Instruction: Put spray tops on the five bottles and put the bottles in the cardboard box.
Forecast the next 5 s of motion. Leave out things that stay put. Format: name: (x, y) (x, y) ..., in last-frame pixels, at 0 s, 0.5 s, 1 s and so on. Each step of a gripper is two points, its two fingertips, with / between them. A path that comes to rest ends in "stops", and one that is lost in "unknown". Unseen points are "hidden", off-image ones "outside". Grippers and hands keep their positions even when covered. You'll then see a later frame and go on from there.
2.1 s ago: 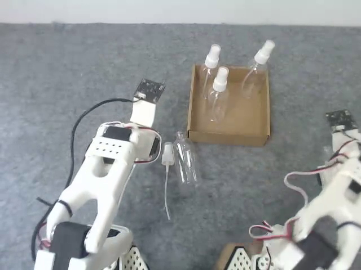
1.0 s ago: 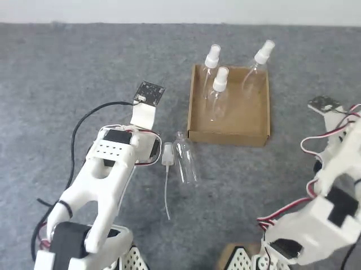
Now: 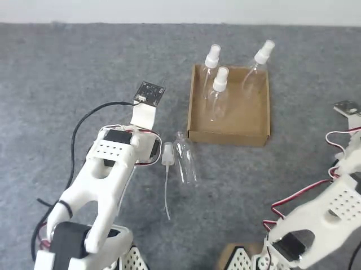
white spray top with tube: hidden hidden hidden (77, 93) (83, 74) (105, 78) (118, 87) (116, 93) (127, 101) (134, 114) (143, 120)
clear plastic bottle: hidden hidden hidden hidden hidden hidden (162, 170) (163, 170) (163, 170) (166, 167) (166, 159)
left gripper: (135, 144)/(145, 146) (131, 139)/(141, 140) (106, 107)/(118, 106) (67, 73)/(87, 70) (72, 55)/(91, 52) (95, 58)/(112, 56) (109, 66)/(126, 65) (106, 73)/(123, 72) (118, 84)/(134, 83) (126, 100)/(141, 99) (135, 109)/(150, 108)
right gripper: (337, 169)/(352, 157) (325, 152)/(340, 143) (264, 111)/(282, 108) (160, 159)/(176, 144) (141, 178)/(159, 159) (139, 174)/(159, 155) (140, 173)/(161, 153) (140, 174)/(161, 153) (140, 174)/(162, 154) (146, 174)/(163, 149) (146, 160)/(160, 135)

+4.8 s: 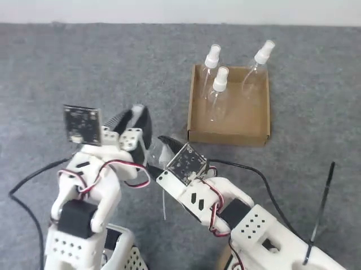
white spray top with tube: (140, 119) (148, 121) (154, 122) (155, 126) (155, 129) (177, 108) (187, 97) (179, 103) (184, 102) (239, 73) (261, 63)
clear plastic bottle: (166, 161) (166, 156) (166, 152) (167, 153) (168, 155) (185, 136) (191, 126) (184, 133) (188, 132) (235, 100) (254, 89)
left gripper: (131, 109)/(146, 106) (141, 108)/(155, 110) (126, 97)/(149, 100) (121, 97)/(145, 99) (125, 99)/(148, 100) (121, 108)/(144, 108) (127, 116)/(145, 117) (143, 121)/(153, 122) (156, 124)/(163, 127) (153, 125)/(177, 134) (143, 121)/(167, 129)
right gripper: (146, 163)/(158, 137) (147, 156)/(162, 133) (146, 148)/(165, 130) (146, 148)/(166, 131) (146, 150)/(167, 133) (164, 128)/(188, 114) (171, 117)/(198, 106) (164, 125)/(191, 114) (168, 124)/(195, 115) (220, 91)/(247, 88) (242, 79)/(267, 79)

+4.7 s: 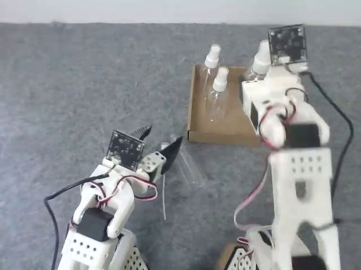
white spray top with tube: (261, 62) (261, 64) (261, 67) (261, 70) (261, 72) (261, 74) hidden hidden hidden hidden hidden
clear plastic bottle: (254, 88) (254, 89) (254, 91) (254, 93) (254, 96) (254, 98) hidden hidden hidden hidden hidden
left gripper: (152, 125)/(183, 136) (137, 119)/(156, 125) (122, 112)/(129, 113) (120, 111)/(124, 111) stops
right gripper: (241, 78)/(267, 78) (242, 80)/(267, 80) (243, 82)/(266, 82) (243, 84)/(266, 83) (242, 86)/(265, 85) (241, 87)/(265, 87) (243, 94)/(265, 93) (244, 96)/(267, 95) (245, 96)/(270, 95) (246, 97)/(273, 94) (246, 96)/(275, 94)

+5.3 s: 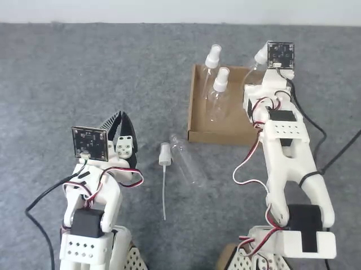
left gripper: (120, 111)/(124, 111) (120, 111)/(124, 111) (120, 111)/(124, 111) (117, 112)/(121, 112) (92, 132)/(96, 132) (94, 136)/(98, 136) stops
right gripper: (246, 97)/(275, 94) (251, 85)/(281, 83) (253, 81)/(284, 79) (237, 108)/(269, 100) (218, 130)/(248, 118) (252, 111)/(284, 104) (268, 96)/(299, 95) (272, 84)/(301, 88) (262, 84)/(288, 87) (259, 86)/(284, 88) (259, 86)/(284, 88)

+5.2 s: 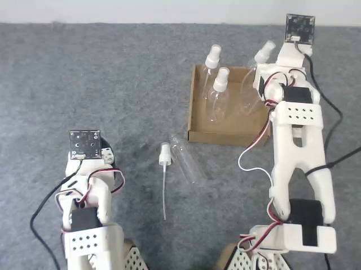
white spray top with tube: (273, 79) (273, 79) (273, 79) (273, 79) (272, 79) (270, 78) (268, 78) (265, 78) (263, 78) (262, 78) (259, 78)
right gripper: (259, 86)/(284, 88) (259, 86)/(284, 88) (259, 86)/(283, 88) (259, 86)/(282, 88) (259, 86)/(280, 88) (259, 86)/(277, 88) (259, 86)/(275, 88) (259, 86)/(272, 87) (259, 86)/(270, 87) (259, 86)/(269, 87) (257, 81)/(269, 82)

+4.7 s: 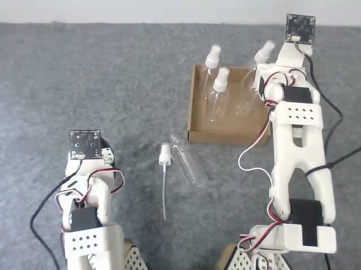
white spray top with tube: (262, 78) (257, 78) (253, 77) stops
right gripper: (259, 86)/(269, 87) (255, 77)/(269, 79) (245, 80)/(261, 80) (212, 124)/(225, 120) (190, 156)/(202, 148) (186, 166)/(200, 157) (185, 168)/(200, 158) (182, 170)/(199, 158) stops

